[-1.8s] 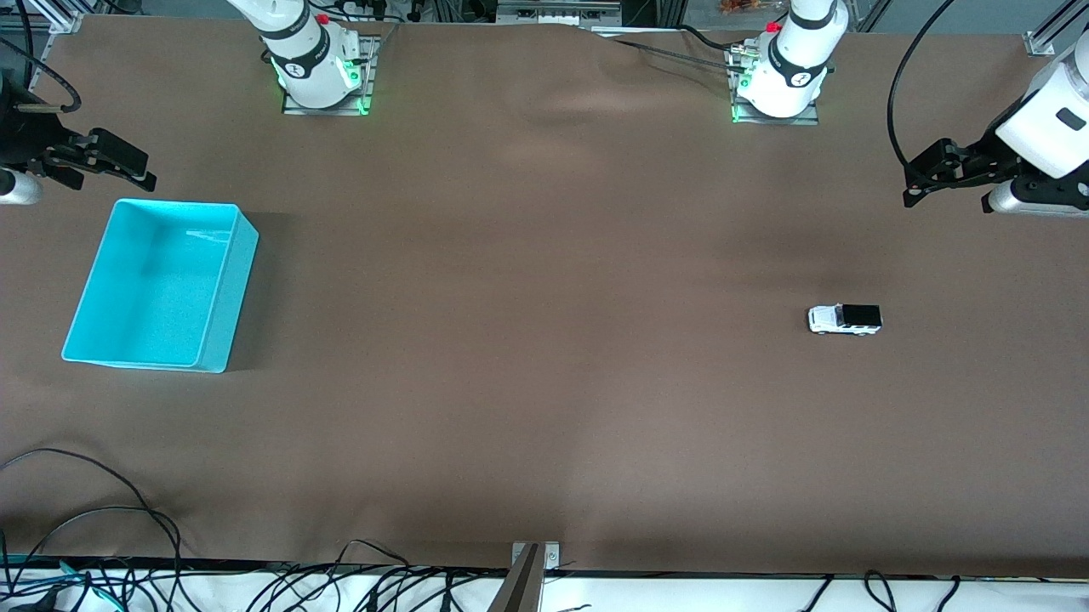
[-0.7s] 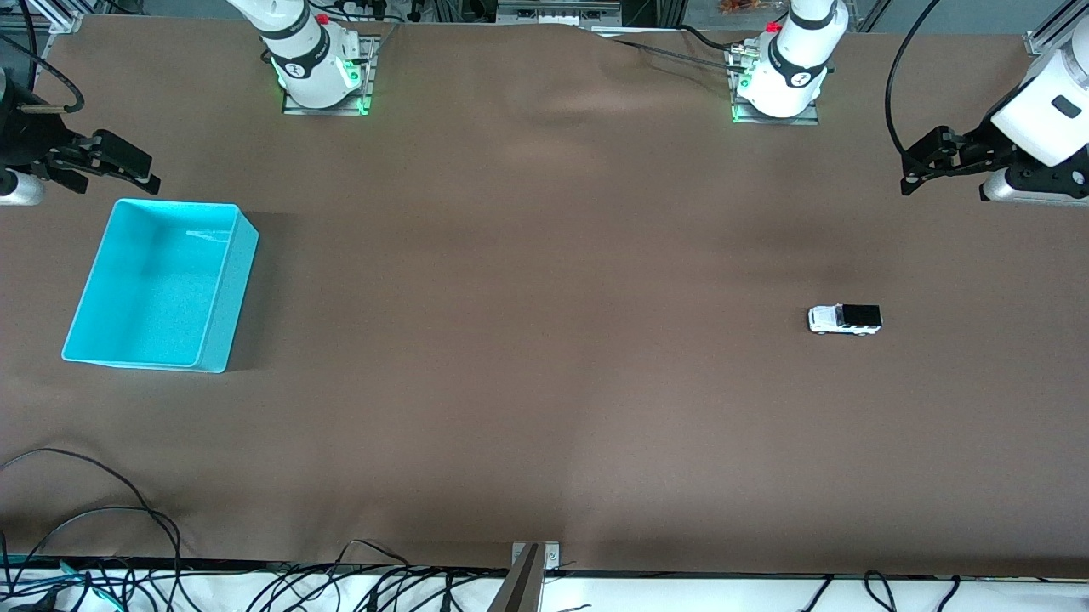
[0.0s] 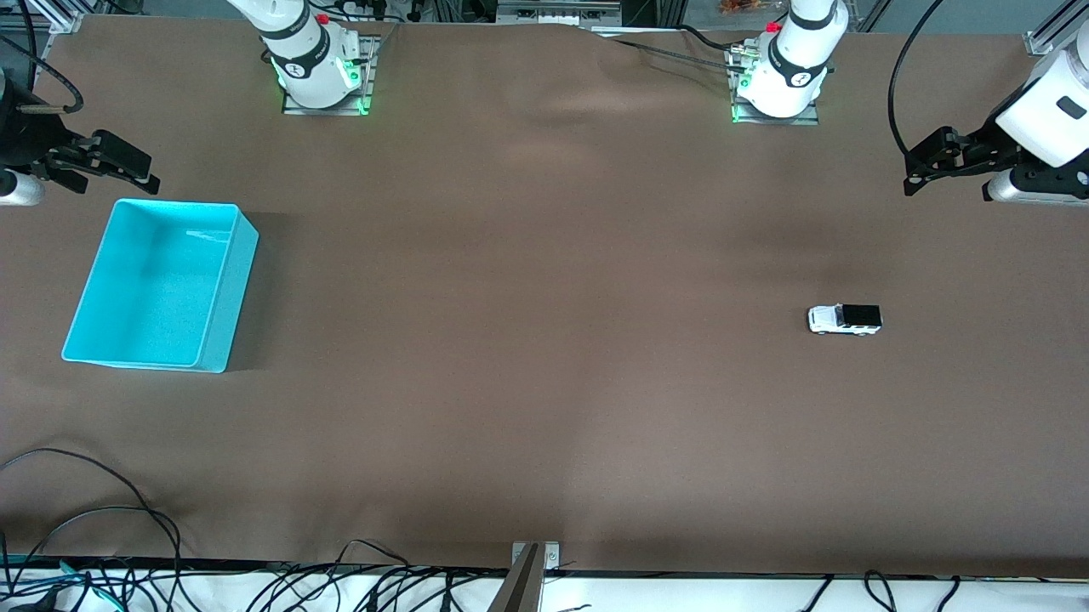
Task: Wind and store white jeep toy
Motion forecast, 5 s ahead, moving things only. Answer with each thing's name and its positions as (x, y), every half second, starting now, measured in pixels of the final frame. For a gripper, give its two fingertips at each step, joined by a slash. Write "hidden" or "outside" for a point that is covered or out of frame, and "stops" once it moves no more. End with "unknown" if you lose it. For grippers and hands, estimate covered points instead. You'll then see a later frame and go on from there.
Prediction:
robot's left gripper: (910, 188)/(981, 193) (909, 189)/(980, 193) (912, 190)/(983, 194) (915, 189)/(987, 196) (946, 199)/(1017, 214) (962, 217)/(1026, 250) (940, 244)/(987, 288) (895, 261)/(924, 307) (877, 290)/(890, 336) (869, 295)/(874, 339) (849, 291)/(851, 334)

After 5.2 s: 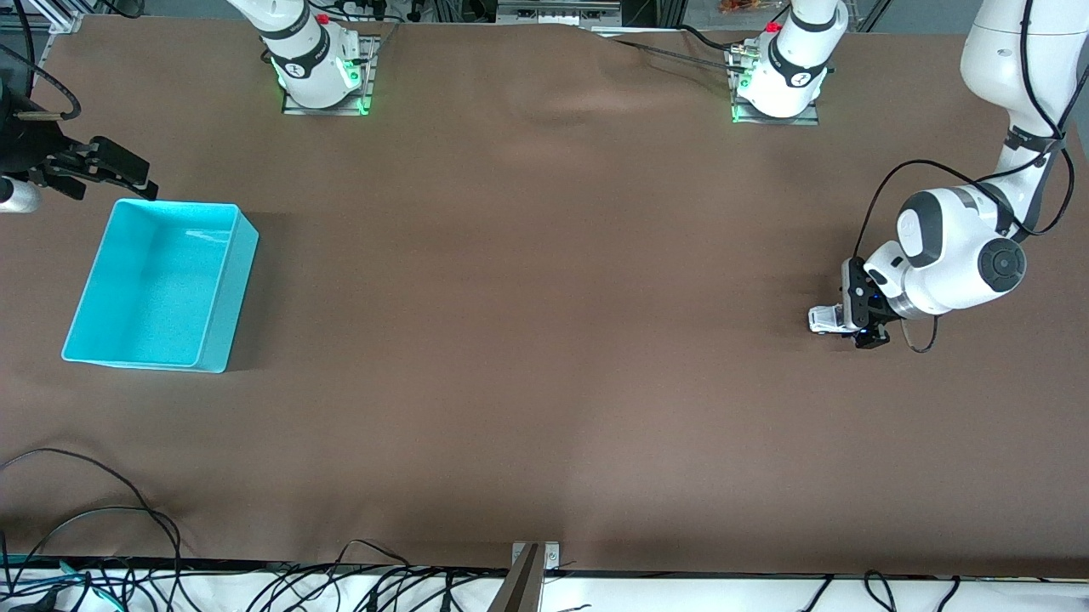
white jeep toy with black roof: (844, 318) (844, 318) (846, 316) (854, 316) (877, 312) (895, 309) (915, 308) (927, 307) (938, 306) (945, 305) (949, 304)
robot's left gripper: (845, 292)/(848, 335) (843, 298)/(846, 336) (842, 305)/(844, 328) (846, 305)/(848, 328) (872, 302)/(875, 325) (890, 299)/(893, 322) (909, 298)/(913, 321) (924, 298)/(927, 320) (935, 297)/(938, 320) (941, 296)/(945, 318) (945, 295)/(949, 317)

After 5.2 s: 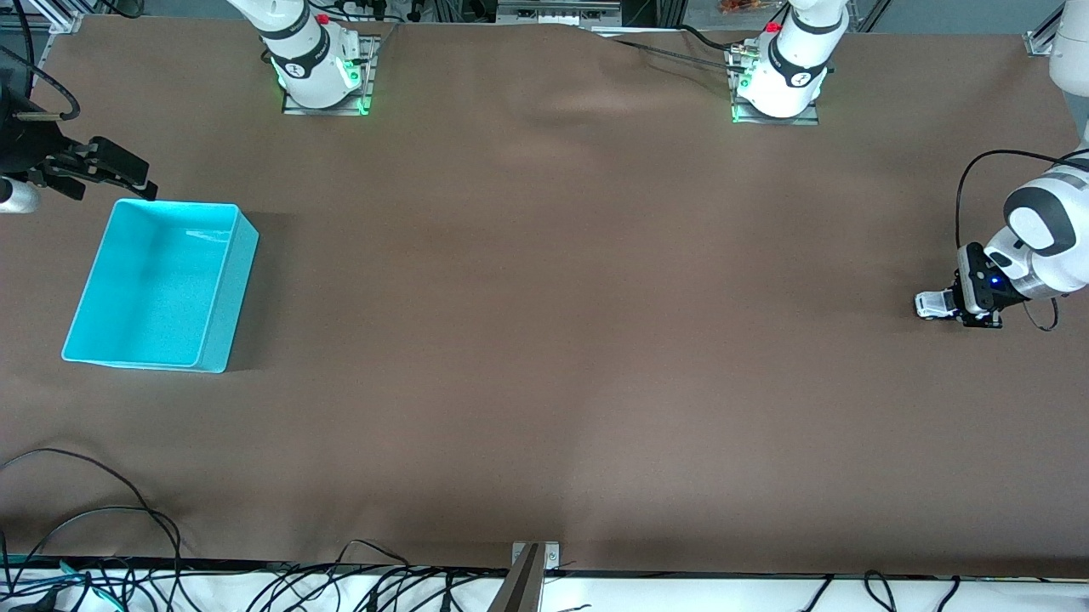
white jeep toy with black roof: (951, 304) (948, 304) (890, 303) (831, 302) (759, 300) (662, 298) (568, 295) (485, 293) (447, 292) (430, 292) (430, 292)
robot's left gripper: (947, 294)/(951, 317) (954, 286)/(958, 329) (974, 281)/(980, 328) (970, 275)/(988, 325) (949, 251)/(982, 300) (930, 239)/(982, 282) (950, 221)/(1018, 258) (975, 212)/(1052, 241) (957, 184)/(1038, 201) (918, 194)/(994, 212) (910, 191)/(983, 209)

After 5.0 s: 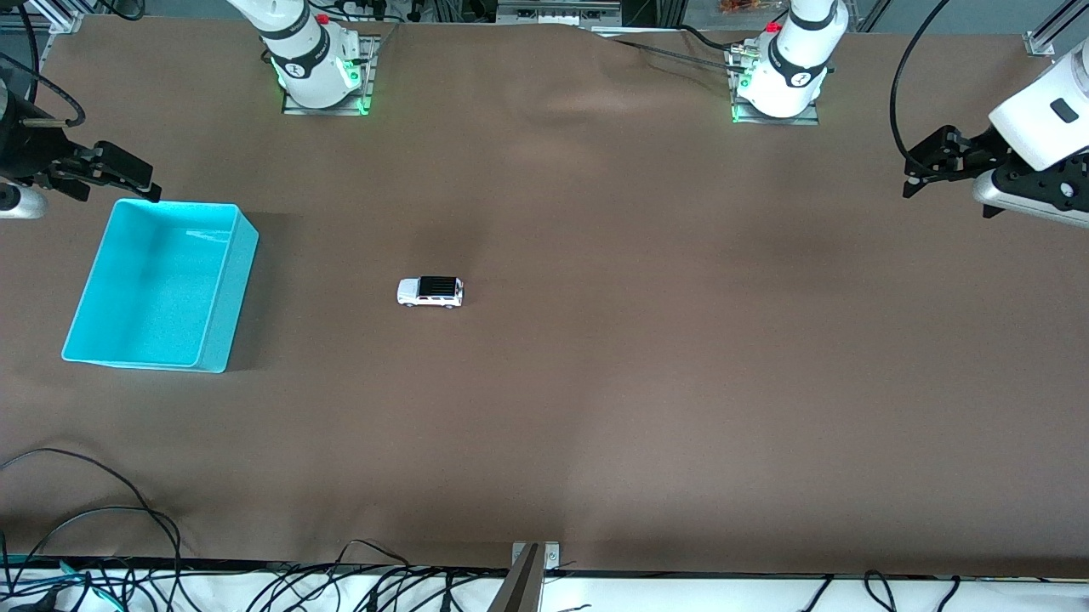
robot's left gripper: (910, 191)/(982, 209) (911, 190)/(981, 204) (906, 206)/(976, 219) (914, 204)/(987, 218) (907, 206)/(978, 220) (885, 221)/(953, 235) (882, 231)/(949, 244) (906, 235)/(974, 245) (908, 234)/(977, 245) stops
robot's right gripper: (90, 195)/(155, 196) (115, 204)/(178, 204) (169, 228)/(227, 227) (218, 252)/(271, 252) (267, 269)/(315, 273) (316, 270)/(355, 290) (359, 260)/(383, 294) (385, 259)/(393, 298) (410, 253)/(410, 294) (426, 248)/(426, 288) (429, 254)/(429, 295)

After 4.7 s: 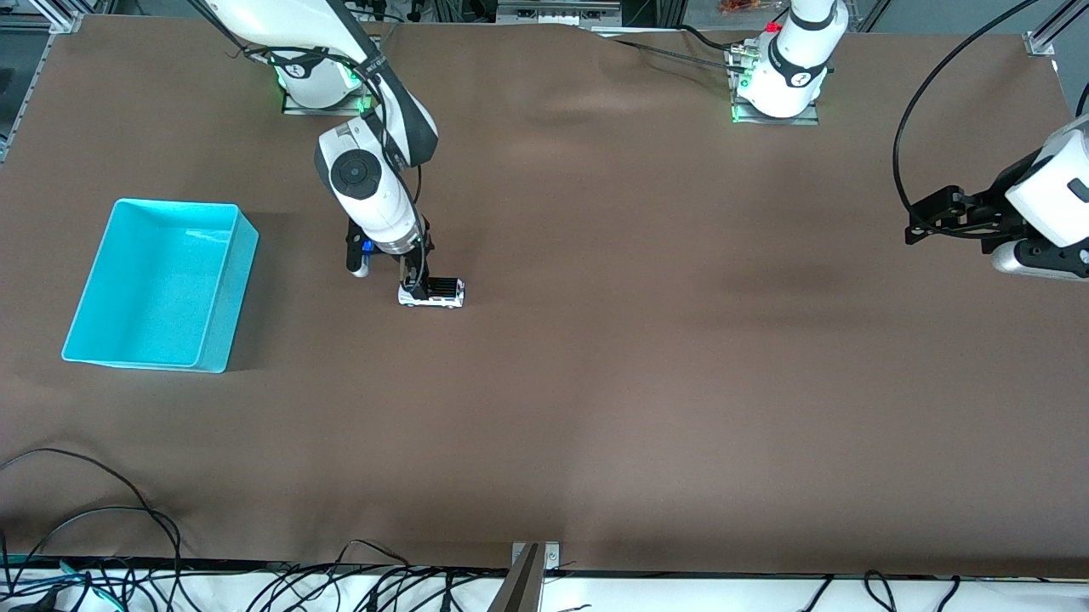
white jeep toy with black roof: (430, 292) (430, 292) (430, 291) (430, 291) (414, 289) (396, 288) (330, 271) (255, 254) (184, 240) (155, 234) (154, 241)
robot's right gripper: (429, 251)/(429, 291) (429, 259)/(429, 300) (430, 265)/(431, 306) (428, 275)/(430, 305) (428, 283)/(429, 306) (399, 279)/(403, 304) (314, 266)/(330, 288) (242, 250)/(265, 268) (167, 239)/(193, 251) (137, 234)/(164, 240) (140, 245)/(167, 249)

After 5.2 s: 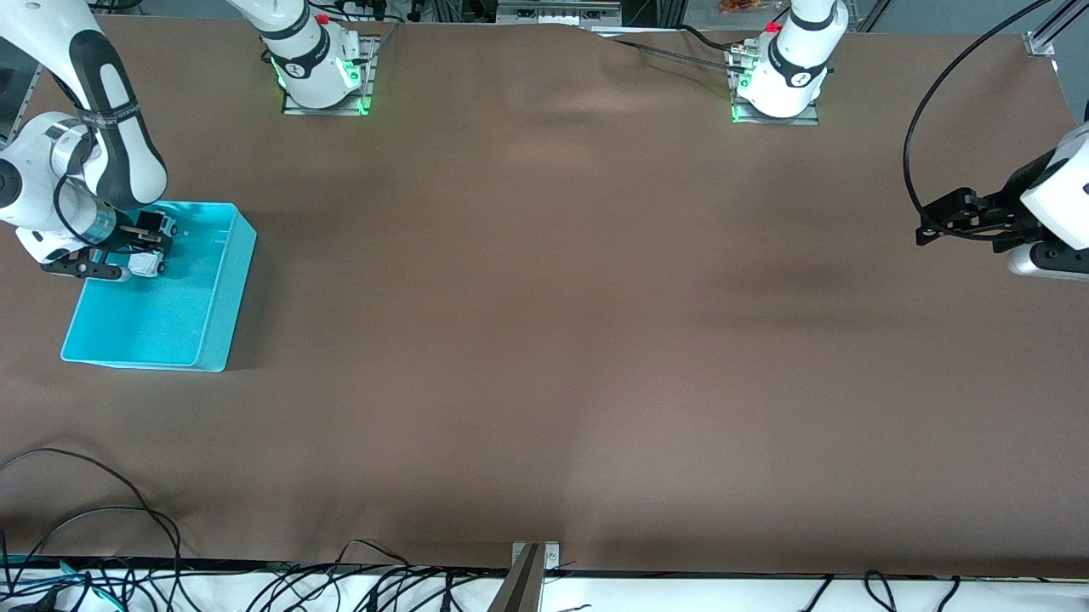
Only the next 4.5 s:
robot's right gripper: (139, 246)/(166, 250) (151, 254)/(178, 258) (146, 245)/(189, 253) (129, 236)/(173, 243) (100, 207)/(144, 216) (15, 137)/(69, 147) (89, 139)/(151, 151) (109, 168)/(171, 179) (108, 190)/(170, 199) (106, 189)/(169, 197)

